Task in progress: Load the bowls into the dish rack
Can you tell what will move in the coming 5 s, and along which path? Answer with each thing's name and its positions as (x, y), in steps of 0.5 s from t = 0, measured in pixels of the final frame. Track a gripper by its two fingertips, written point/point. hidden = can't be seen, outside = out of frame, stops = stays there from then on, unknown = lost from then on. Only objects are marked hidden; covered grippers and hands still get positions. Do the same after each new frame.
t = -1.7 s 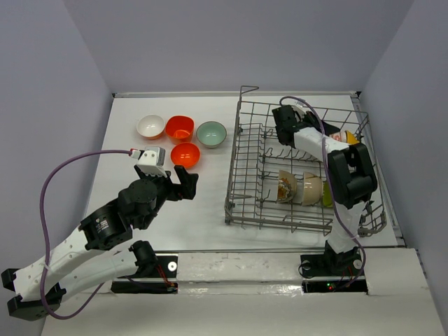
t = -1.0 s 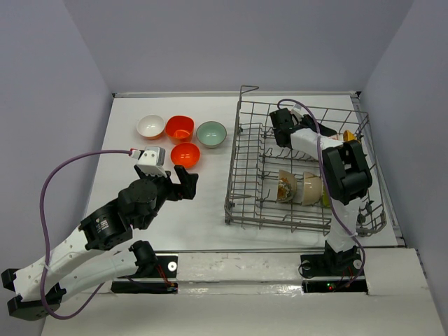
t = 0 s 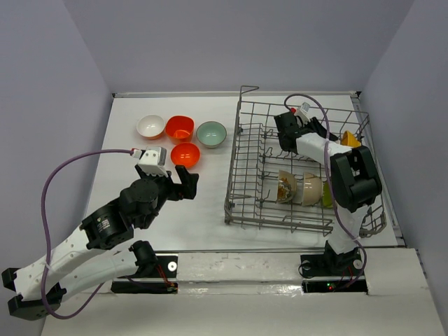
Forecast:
robot's left gripper: (172, 171)/(198, 174) (173, 172)/(199, 174) (173, 172)/(199, 174) (174, 172)/(200, 174) (174, 172)/(200, 174) (174, 172)/(200, 175) (160, 170)/(186, 167) (144, 167)/(166, 156) (164, 166)/(181, 157) (168, 166)/(184, 158) (169, 166)/(182, 158)
robot's right gripper: (334, 139)/(337, 137) (328, 141)/(335, 140) (324, 142)/(333, 142) (325, 144)/(334, 145) (325, 147)/(334, 148) (320, 145)/(333, 146) (309, 131)/(324, 134) (307, 137)/(321, 138) (304, 142)/(316, 143) stops

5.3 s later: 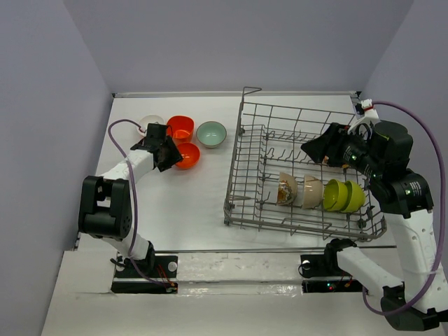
round orange bowl: (186, 155) (187, 158) (185, 148) (200, 115) (262, 114) (271, 121) (275, 118) (276, 110) (281, 107) (296, 113) (305, 120)
robot's left gripper: (171, 166)/(181, 160) (175, 165)/(177, 164) (168, 157)/(168, 157) (184, 116)/(184, 116) (250, 116)/(250, 116) (257, 123)/(257, 123) (261, 118)/(261, 118) (249, 119)/(268, 119) (223, 95)/(250, 93) (183, 116)/(209, 115) (160, 136)/(187, 135)
robot's right gripper: (302, 145)/(314, 145) (301, 145)/(314, 145) (296, 145)/(307, 146) (288, 123)/(298, 124) (292, 118)/(303, 119) (281, 128)/(294, 129) (290, 122)/(294, 122) (293, 113)/(293, 113) (296, 99)/(296, 99) (315, 109)/(316, 108) (311, 115)/(312, 115)

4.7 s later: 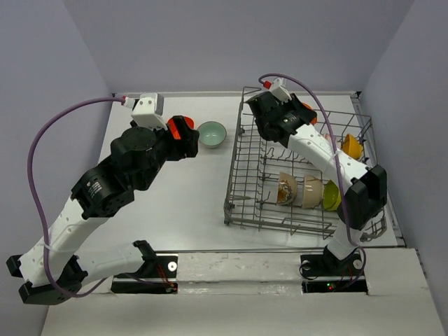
round orange bowl: (303, 116) (307, 124) (313, 129) stops
robot's left gripper: (172, 132)/(198, 131) (157, 139)/(184, 139) (160, 141)/(187, 142) (163, 142)/(189, 143) (164, 143)/(190, 145) (166, 143)/(192, 145) (167, 144)/(193, 146) (167, 144)/(194, 146) (171, 144)/(197, 147) (191, 159)/(215, 165) (197, 191)/(216, 196)
robot's right gripper: (314, 113)/(315, 112) (315, 119)/(315, 119) (320, 122)/(320, 121) stops

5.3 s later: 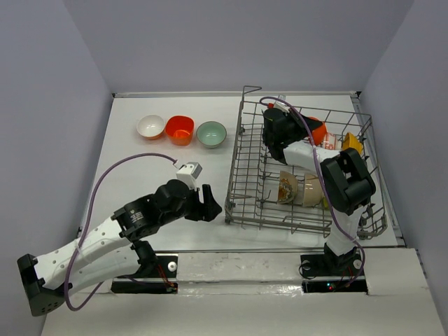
robot's left gripper: (204, 205)/(221, 208) (212, 196)/(230, 201) (219, 188)/(239, 191) (229, 181)/(244, 183) (234, 179)/(239, 179) (234, 178)/(240, 177) (234, 178)/(241, 176) (233, 177)/(240, 174) (238, 175)/(244, 170) (243, 174)/(250, 169) (244, 176)/(251, 170)

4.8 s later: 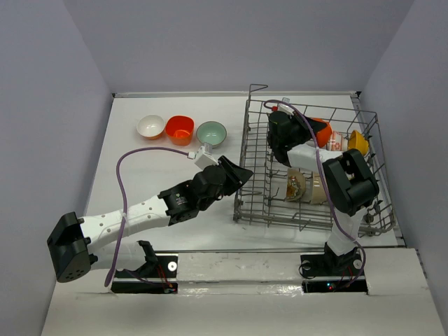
robot's left gripper: (244, 175)/(251, 170) (245, 176)/(251, 171) (245, 176)/(251, 171) (246, 175)/(253, 170) (246, 174)/(253, 169) (245, 173)/(252, 168) (246, 172)/(253, 167) (246, 172)/(253, 166) (246, 171)/(253, 166) (246, 171)/(253, 165) (241, 160)/(249, 149)
robot's right gripper: (325, 126)/(325, 126) (322, 129)/(323, 128) (321, 129)/(322, 128) (322, 128)/(322, 127) (319, 128)/(320, 127) (318, 128)/(319, 127) (313, 131)/(316, 127) (315, 133)/(319, 126) (318, 132)/(323, 126) (317, 132)/(322, 126) (321, 128)/(327, 122)

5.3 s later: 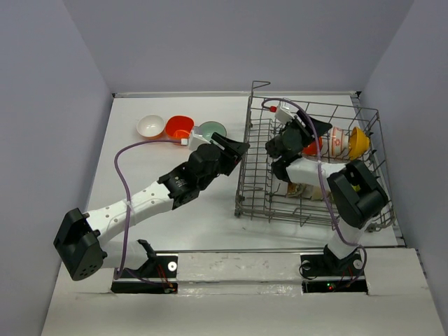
robot's left gripper: (240, 156)/(248, 144) (232, 155)/(240, 141) (229, 155)/(237, 141) (228, 153)/(237, 140) (221, 149)/(230, 136) (218, 149)/(226, 136) stops
robot's right gripper: (323, 128)/(330, 122) (335, 106)/(361, 111) (280, 136)/(301, 129) (303, 131)/(322, 129) (308, 131)/(324, 130) (312, 135)/(321, 134) (316, 139)/(316, 139) (317, 129)/(317, 129) (310, 129)/(321, 128) (310, 134)/(324, 133) (306, 131)/(326, 128)

